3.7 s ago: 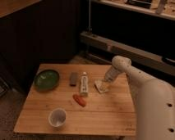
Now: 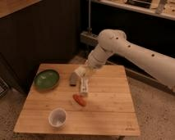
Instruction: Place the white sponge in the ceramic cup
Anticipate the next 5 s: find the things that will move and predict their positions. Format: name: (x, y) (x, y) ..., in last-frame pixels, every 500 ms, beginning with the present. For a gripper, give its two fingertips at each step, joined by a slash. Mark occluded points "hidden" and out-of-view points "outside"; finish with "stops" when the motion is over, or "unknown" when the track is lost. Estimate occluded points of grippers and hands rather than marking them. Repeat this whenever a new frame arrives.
white sponge: (81, 72) (76, 76) (70, 81) (65, 86) (61, 92) (58, 97) (55, 101) (53, 106) (53, 107) (53, 109) (53, 111)
robot's right gripper: (84, 73)/(84, 72) (77, 77)/(77, 76) (75, 80)/(74, 79) (71, 86)/(71, 84) (65, 93)/(64, 91) (65, 95)/(64, 94) (58, 101)/(57, 100) (57, 105)/(56, 104) (54, 110)/(53, 109) (55, 115)/(53, 114) (55, 114)/(53, 113)

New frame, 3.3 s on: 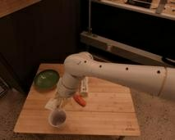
white sponge: (52, 105) (53, 107) (53, 108) (53, 110) (53, 112) (53, 113) (54, 115) stops
robot's right gripper: (57, 104)/(56, 103) (56, 108)/(55, 107) (54, 113)/(53, 112) (55, 115)/(53, 114) (55, 115)/(53, 114) (55, 115)/(53, 113) (55, 115)/(54, 114) stops

